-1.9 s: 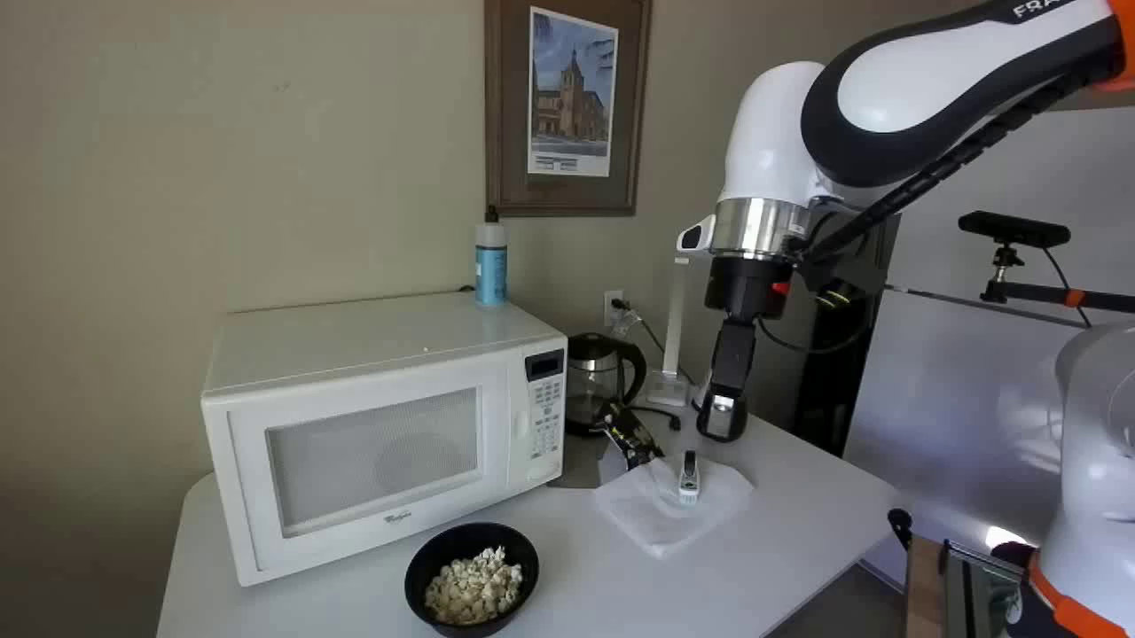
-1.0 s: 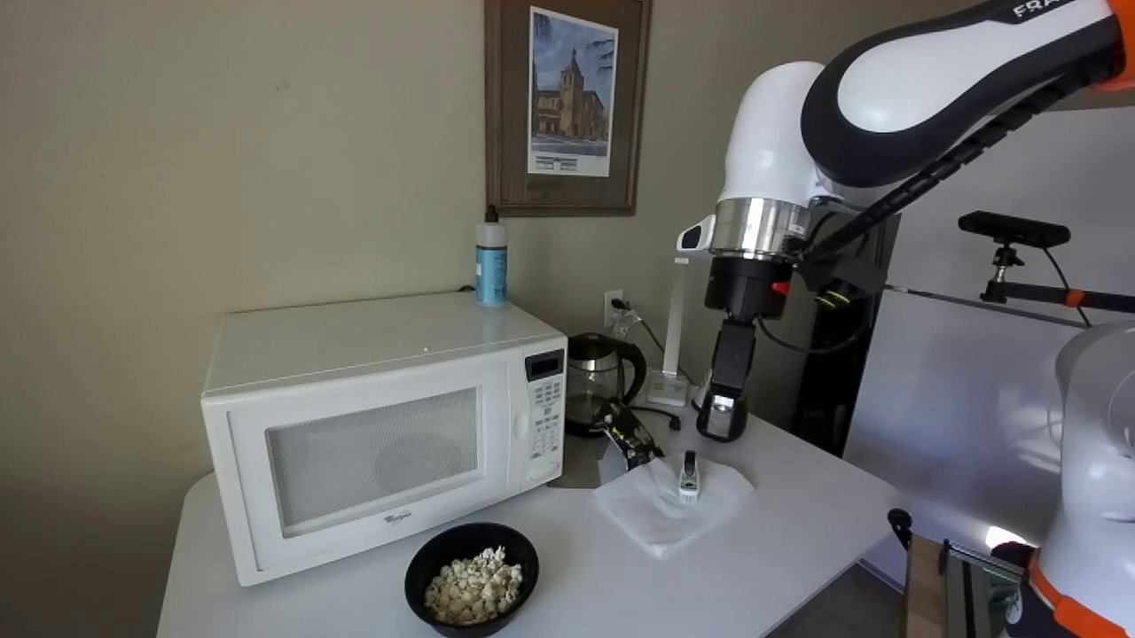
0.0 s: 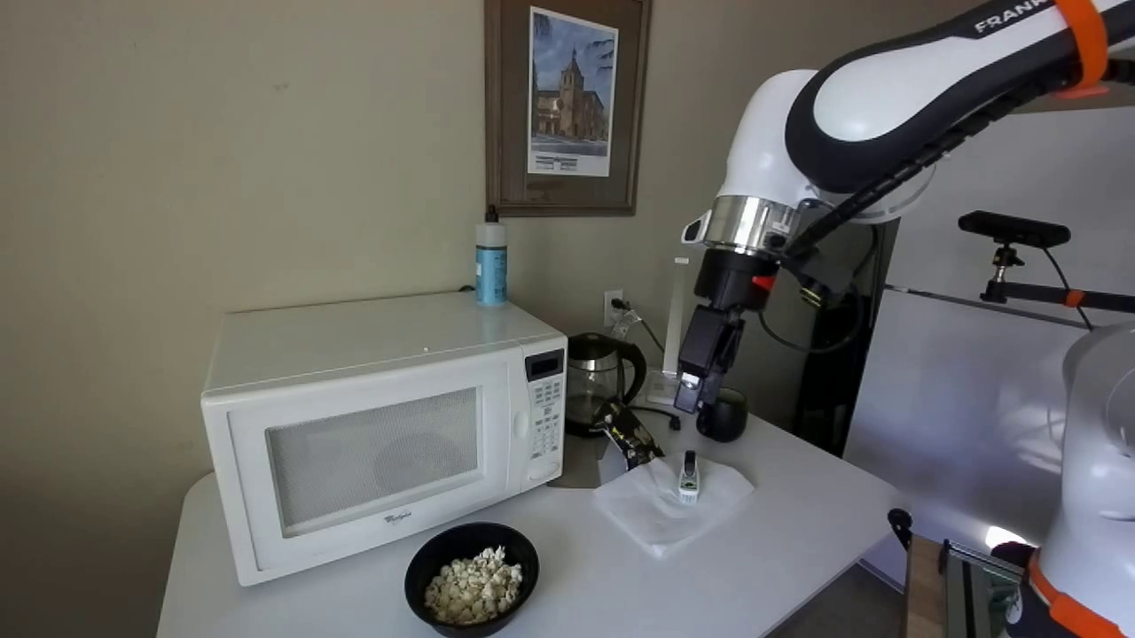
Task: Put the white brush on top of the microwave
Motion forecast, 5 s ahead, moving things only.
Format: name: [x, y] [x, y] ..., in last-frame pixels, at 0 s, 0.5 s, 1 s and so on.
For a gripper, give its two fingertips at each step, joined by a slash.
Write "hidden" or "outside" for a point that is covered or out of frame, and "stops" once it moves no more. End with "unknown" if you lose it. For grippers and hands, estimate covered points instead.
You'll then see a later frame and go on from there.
gripper: [705, 404]/[688, 414] [685, 379]/[648, 378] [688, 374]/[646, 370] [742, 383]/[696, 380] [749, 401]/[698, 399] [749, 401]/[698, 399] [735, 421]/[685, 416] [734, 443]/[686, 435] [720, 474]/[673, 468] [704, 492]/[659, 487] [707, 495]/[662, 490]

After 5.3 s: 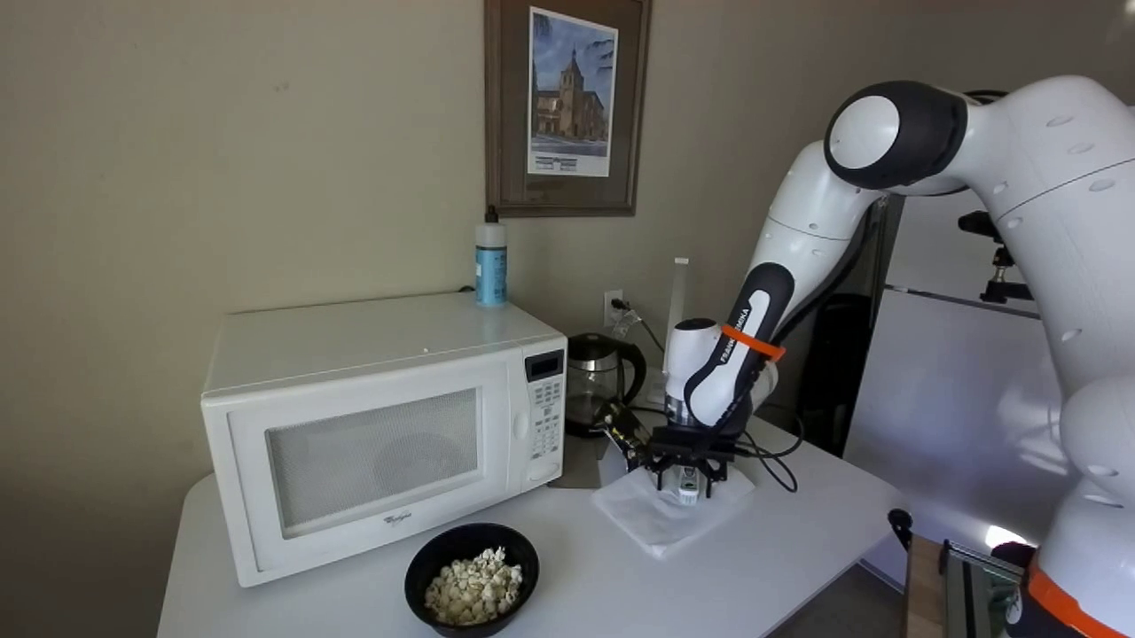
white brush: [688, 477] [683, 475] [684, 466] [678, 440] [658, 383] [643, 346] [642, 344] [598, 318] [542, 302] [511, 305] [497, 314]
gripper: [706, 494]/[661, 489] [693, 492]/[672, 489] [700, 487]/[678, 485] [687, 462]/[665, 460] [660, 396]/[639, 394] [642, 353]/[621, 351] [646, 357]/[624, 354] [603, 333]/[580, 332] [550, 308]/[527, 308] [510, 327]/[487, 328] [501, 330]/[477, 330]

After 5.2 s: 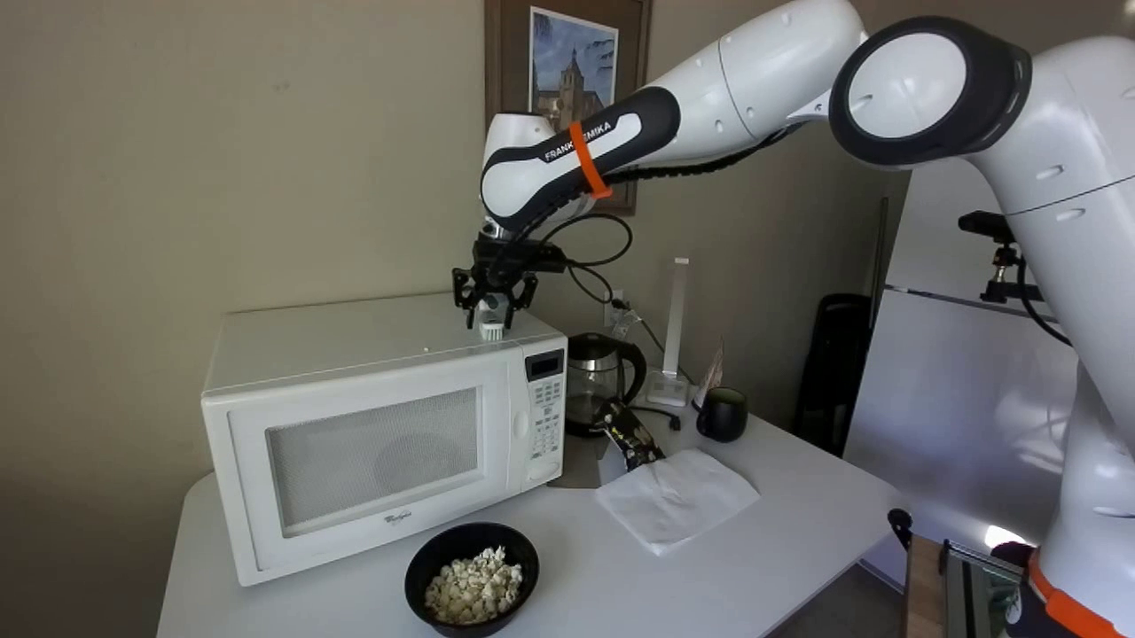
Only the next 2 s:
gripper: [506, 327]/[472, 328] [514, 307]/[464, 309] [543, 304]/[494, 310] [589, 317]/[555, 335] [651, 366]/[639, 389]

